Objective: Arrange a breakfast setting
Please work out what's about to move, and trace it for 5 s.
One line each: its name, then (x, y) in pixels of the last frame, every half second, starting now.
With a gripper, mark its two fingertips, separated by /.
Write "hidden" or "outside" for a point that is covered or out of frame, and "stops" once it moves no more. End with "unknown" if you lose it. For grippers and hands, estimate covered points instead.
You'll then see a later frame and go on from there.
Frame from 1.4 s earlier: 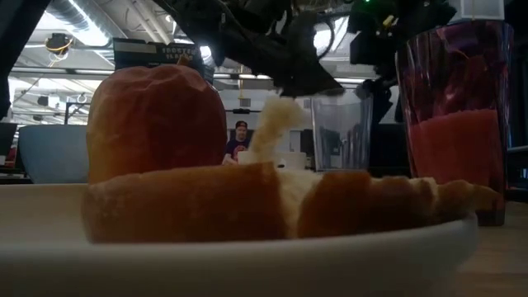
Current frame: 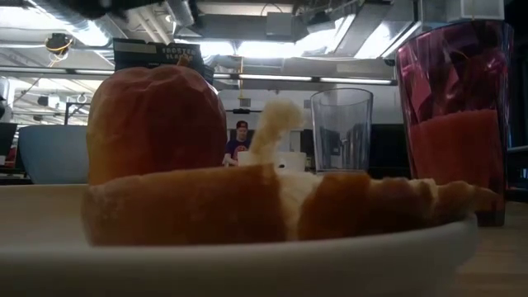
robot's left gripper: outside outside outside outside outside (133, 37)/(133, 37) (137, 52)/(137, 52) (140, 69)/(140, 69) (135, 63)/(135, 63) (125, 71)/(125, 71) (125, 76)/(125, 76)
robot's right gripper: outside outside outside outside outside outside (417, 34)/(417, 34) (419, 32)/(419, 32) (440, 27)/(440, 27) (454, 58)/(453, 58) (454, 58)/(453, 59)

